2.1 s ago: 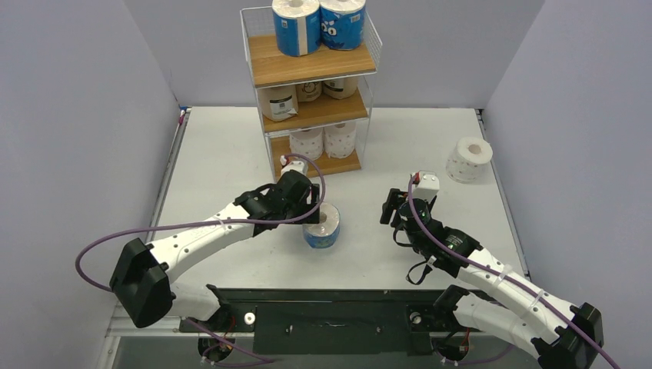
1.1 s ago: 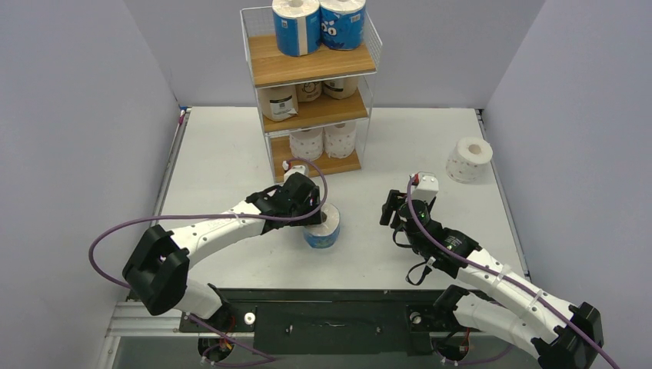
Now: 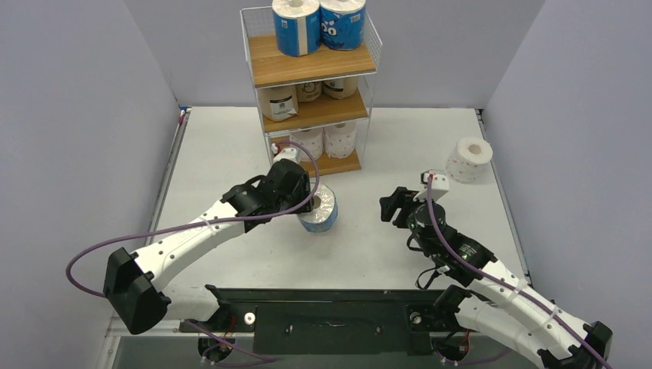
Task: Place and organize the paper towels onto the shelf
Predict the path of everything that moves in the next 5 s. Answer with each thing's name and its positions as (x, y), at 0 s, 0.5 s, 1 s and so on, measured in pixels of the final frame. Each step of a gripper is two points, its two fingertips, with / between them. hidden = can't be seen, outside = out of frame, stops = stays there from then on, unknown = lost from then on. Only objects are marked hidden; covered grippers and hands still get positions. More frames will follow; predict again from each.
blue wrapped paper roll: (318, 208) (310, 162) (296, 120) (282, 79) (278, 63) (277, 58) (276, 54) (277, 56) (277, 56) (274, 50) (270, 47)
robot's left gripper: (301, 202)/(312, 202) (295, 156)/(307, 155) (283, 107)/(297, 104) (256, 75)/(270, 71) (254, 63)/(267, 58) (253, 58)/(266, 53) (252, 55)/(265, 50) (253, 54)/(271, 47) (252, 54)/(273, 44) (242, 53)/(270, 40) (221, 93)/(249, 80)
robot's right gripper: (381, 199)/(398, 201) (367, 186)/(383, 186) (361, 162)/(378, 160) (339, 128)/(360, 126) (313, 107)/(335, 102) (293, 86)/(315, 80) (280, 82)/(301, 77) (277, 80)/(298, 75) (277, 73)/(298, 69) (273, 68)/(294, 64) (268, 64)/(289, 61)

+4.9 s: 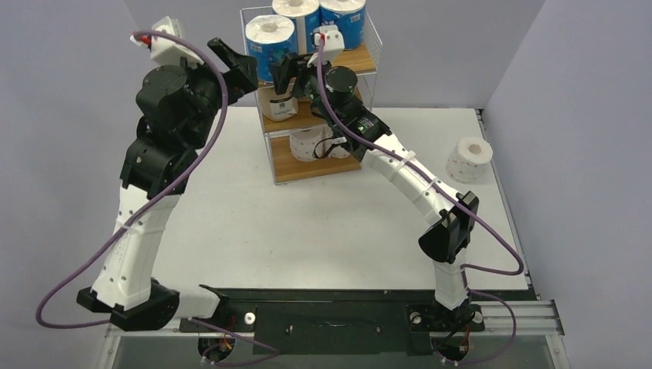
robot's left gripper: (225, 72)/(254, 58) (210, 140)/(237, 127) (207, 163)/(232, 151) (216, 176)/(242, 165) (222, 181)/(246, 171) (226, 183)/(251, 173) (227, 183)/(252, 173) (236, 194)/(261, 183) (252, 205)/(273, 193) (260, 216)/(280, 203) (262, 220)/(281, 208)
robot's right gripper: (270, 64)/(291, 61) (267, 62)/(287, 60) (293, 69)/(309, 67) (294, 60)/(294, 60) (282, 57)/(282, 57) (283, 55)/(283, 55) (302, 60)/(310, 61) (385, 107)/(398, 111) (451, 142)/(462, 155) (462, 134)/(472, 146) (464, 139)/(480, 152)

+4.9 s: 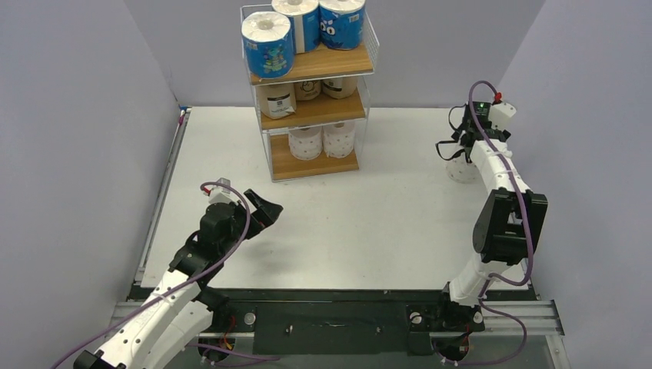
white dotted paper roll: (470, 160) (470, 160) (470, 160) (469, 162) (460, 164) (414, 190) (371, 210) (336, 215) (330, 218) stops
robot's left gripper: (262, 220)/(281, 207) (262, 220)/(282, 208) (263, 218)/(283, 206) (263, 220)/(283, 208) (263, 220)/(282, 208) (264, 220)/(283, 208) (259, 220)/(279, 208) (251, 224)/(272, 211) (249, 226)/(270, 213) stops
robot's right gripper: (465, 138)/(481, 151) (459, 137)/(476, 149) (456, 139)/(471, 148) (459, 142)/(466, 147) (455, 144)/(459, 148) (420, 161)/(426, 164) (350, 214)/(357, 212) (321, 216)/(327, 213) (314, 221)/(320, 218) (309, 223)/(319, 217) (310, 206)/(330, 199)

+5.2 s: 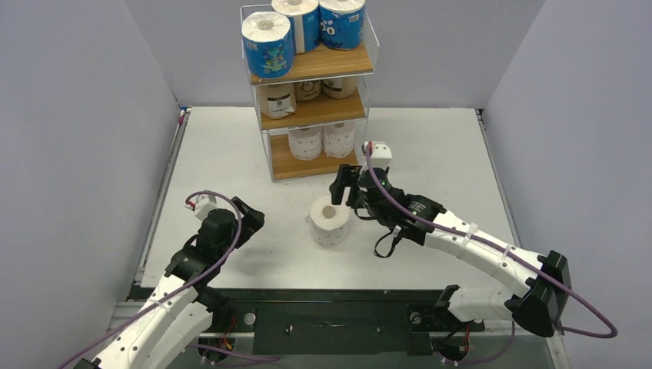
white dotted paper roll: (328, 220) (328, 220) (328, 220) (329, 219) (330, 217) (326, 185) (315, 175) (306, 166) (299, 161) stops
robot's right gripper: (330, 187)/(352, 188) (335, 206)/(356, 211) (331, 210)/(348, 212) (334, 212)/(344, 214) (337, 208)/(345, 209) (334, 176)/(341, 180) (322, 165)/(328, 169) (316, 158)/(323, 162) (305, 152)/(312, 156) stops

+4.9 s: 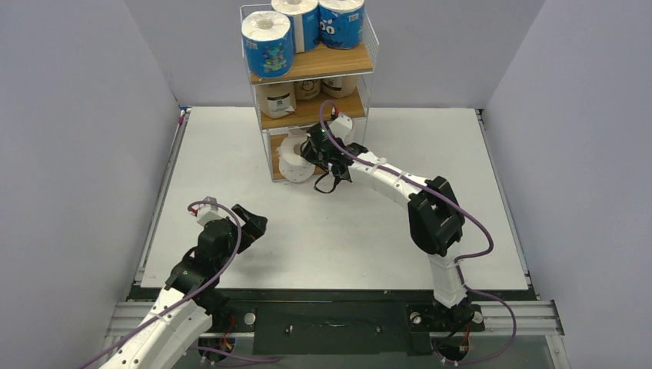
white dotted paper roll: (296, 159) (296, 166) (296, 166) (293, 167) (291, 169) (291, 171) (291, 171) (291, 171) (291, 171) (289, 169) (288, 162)
robot's right gripper: (304, 151)/(311, 155) (305, 161)/(311, 164) (302, 162)/(308, 166) (301, 162)/(306, 167) (295, 162)/(308, 171) (306, 163)/(320, 172) (316, 171)/(327, 173) (304, 193)/(323, 190) (301, 193)/(317, 190) (295, 185)/(309, 183) (294, 174)/(307, 173)

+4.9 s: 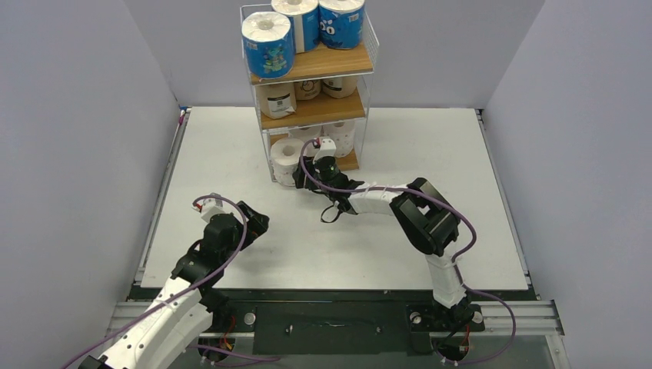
robot's left gripper: (247, 233)/(267, 218) (246, 234)/(267, 219) (246, 234)/(267, 219) (245, 232)/(266, 217) (245, 232)/(266, 217) (245, 232)/(265, 217) (244, 232)/(265, 217) (244, 233)/(265, 218) (245, 233)/(265, 218) (244, 233)/(264, 218) (234, 231)/(253, 212)
robot's right gripper: (294, 174)/(306, 173) (294, 172)/(306, 171) (297, 180)/(310, 179) (301, 174)/(305, 174) (292, 170)/(295, 171) (289, 169)/(292, 169) (289, 168)/(291, 168) (288, 168)/(293, 169) (291, 174)/(299, 176) (291, 167)/(298, 168) (324, 168)/(344, 172)

